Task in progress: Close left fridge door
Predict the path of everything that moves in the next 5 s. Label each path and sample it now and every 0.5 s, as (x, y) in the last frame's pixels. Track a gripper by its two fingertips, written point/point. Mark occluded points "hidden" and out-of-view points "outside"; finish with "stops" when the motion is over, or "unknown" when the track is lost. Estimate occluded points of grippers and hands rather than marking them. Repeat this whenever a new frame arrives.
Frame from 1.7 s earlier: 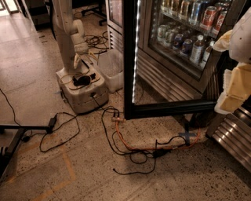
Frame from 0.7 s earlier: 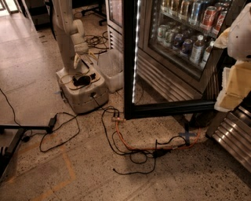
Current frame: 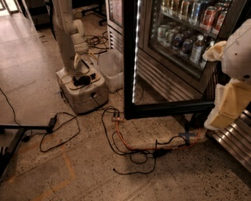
right gripper: (206, 127)/(203, 57) (178, 147)/(174, 79) (167, 155)/(164, 88) (159, 154)/(158, 87) (143, 147)/(146, 81) (130, 139)/(137, 74) (116, 131)/(128, 67) (104, 120)/(116, 57) (96, 114)/(110, 50) (84, 109)/(97, 45) (72, 105)/(85, 40)

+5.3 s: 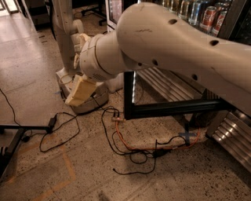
right gripper: (66, 103)/(79, 37) (71, 97)/(84, 35) (75, 92)/(89, 33) (80, 88)/(94, 31) (85, 84)/(100, 29) (91, 80)/(106, 26) (86, 79)/(101, 25) (79, 75)/(95, 21) (80, 74)/(97, 20) (89, 69)/(109, 17) (91, 66)/(112, 15)

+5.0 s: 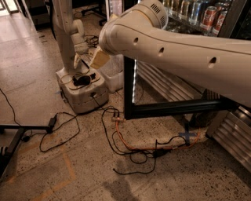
right gripper: (91, 66)/(112, 15) (85, 63)/(107, 13) (80, 61)/(102, 11) (77, 61)/(98, 10) (74, 61)/(93, 11) (73, 61)/(95, 12) (76, 60)/(100, 12) (79, 60)/(105, 13) (83, 59)/(111, 13) (88, 58)/(117, 13) (89, 57)/(118, 13)

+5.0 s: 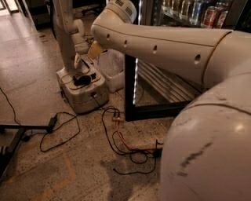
glass fridge door: (182, 56) (183, 56) (184, 57) (180, 57) (176, 54) (177, 51) (176, 47) (177, 48) (177, 48) (178, 49) (180, 50)
left gripper: (76, 68)/(97, 60) (76, 68)/(97, 60) (76, 68)/(97, 60) (71, 69)/(93, 60) (69, 65)/(91, 55) (71, 59)/(92, 51) (74, 53)/(94, 46) stops
right gripper: (89, 57)/(118, 13) (89, 57)/(119, 14) (90, 57)/(122, 15) (87, 57)/(119, 16) (87, 57)/(120, 16) (91, 56)/(123, 16) (92, 56)/(125, 16) (92, 55)/(126, 16) (96, 52)/(128, 17) (100, 50)/(131, 16) (106, 46)/(135, 15)

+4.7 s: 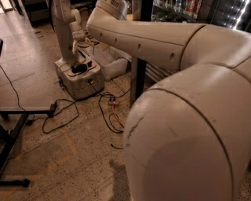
glass fridge door: (179, 49) (181, 50) (184, 51) (186, 52) (187, 53) (188, 53) (188, 53) (188, 53) (188, 53) stops
right gripper: (102, 49)/(132, 16) (109, 45)/(136, 15) (114, 42)/(141, 15) (120, 40)/(147, 14) (125, 38)/(153, 14) (126, 38)/(155, 13) (127, 38)/(157, 13) (127, 38)/(157, 13) (129, 38)/(159, 13) (135, 38)/(166, 14) (148, 38)/(180, 17)

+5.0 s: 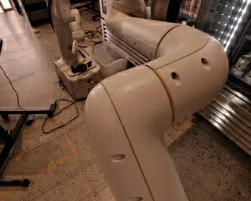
glass fridge door: (190, 54) (191, 54) (192, 55) (195, 57) (198, 58) (200, 59) (200, 59) (213, 62) (181, 42) (201, 53) (184, 46)
left gripper: (74, 53)/(94, 46) (74, 53)/(94, 46) (74, 53)/(94, 46) (74, 53)/(94, 46) (74, 53)/(94, 46) (74, 53)/(94, 46) (74, 53)/(94, 46) (58, 53)/(78, 45) outside outside outside
right gripper: (148, 38)/(180, 17) (155, 41)/(186, 22) (164, 44)/(192, 24) (172, 44)/(198, 25) (178, 44)/(204, 24) (185, 40)/(213, 18) (187, 39)/(215, 16) (188, 38)/(216, 16) (189, 38)/(217, 16) (189, 38)/(217, 16) (195, 38)/(223, 18)

